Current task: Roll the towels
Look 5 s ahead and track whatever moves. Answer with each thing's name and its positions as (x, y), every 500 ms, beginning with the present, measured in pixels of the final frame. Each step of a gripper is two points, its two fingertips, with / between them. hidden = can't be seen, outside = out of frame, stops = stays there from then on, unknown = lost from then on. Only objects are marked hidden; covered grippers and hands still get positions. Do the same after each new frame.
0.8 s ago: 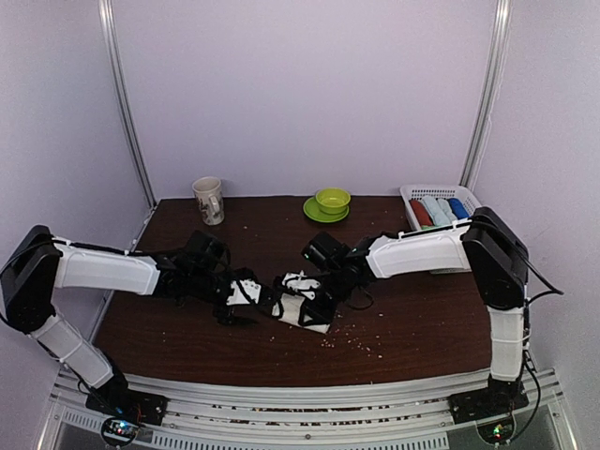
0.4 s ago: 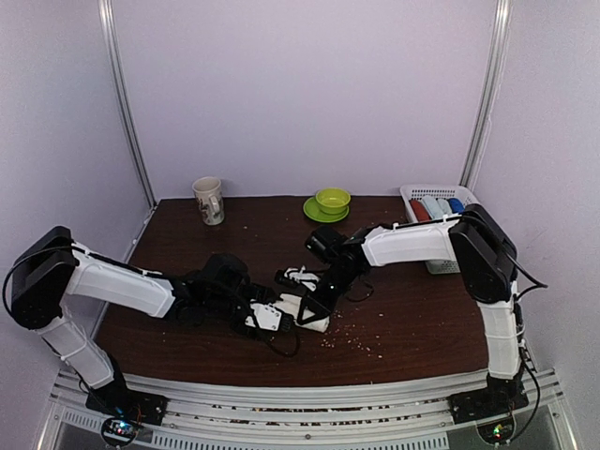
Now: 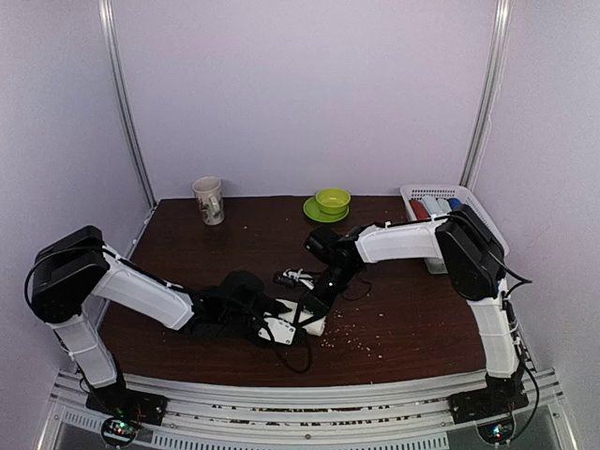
white rolled towel: (299, 316) (301, 316) (307, 319) (308, 320) (308, 320) (311, 314) (320, 294) (337, 275) (384, 263) (430, 251) (473, 239)
left gripper: (292, 341)/(304, 323) (296, 338)/(308, 321) (304, 336)/(318, 322) (301, 331)/(317, 319) (300, 327)/(317, 314) (297, 320)/(317, 304) (279, 305)/(305, 287) (262, 293)/(292, 272) (249, 294)/(277, 268) (236, 295)/(262, 264) (224, 296)/(248, 260)
right gripper: (295, 325)/(305, 309) (299, 324)/(307, 310) (318, 307)/(323, 300) (314, 318)/(322, 307) (311, 323)/(321, 311) (311, 317)/(323, 305) (322, 298)/(332, 285) (340, 280)/(348, 266) (384, 269)/(387, 257) (428, 259)/(426, 248) (468, 249)/(462, 240)

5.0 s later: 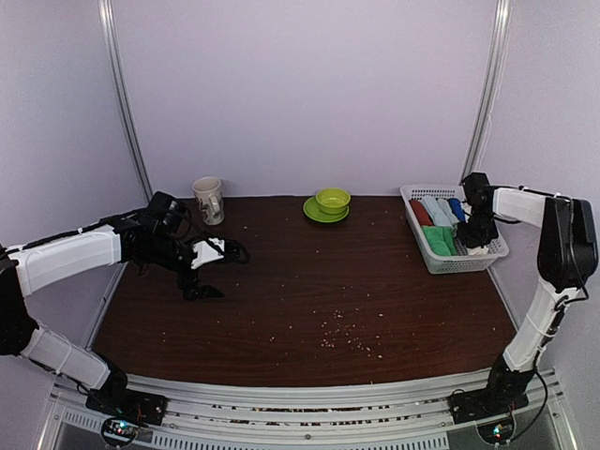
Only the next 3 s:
white rolled towel: (473, 239) (463, 242) (454, 241) stops
green rolled towel: (439, 241) (438, 241) (431, 238) stops
left gripper: (224, 296)/(248, 260) (224, 296)/(248, 260) (225, 297)/(248, 260) (225, 298)/(249, 260) (225, 298)/(249, 261) (225, 291)/(249, 252) (199, 251)/(205, 200)
right gripper: (469, 248)/(462, 240) (462, 254)/(457, 243) (448, 251)/(452, 240) (443, 250)/(450, 239) (448, 249)/(452, 237) (442, 215)/(442, 203) (441, 247)/(433, 226)

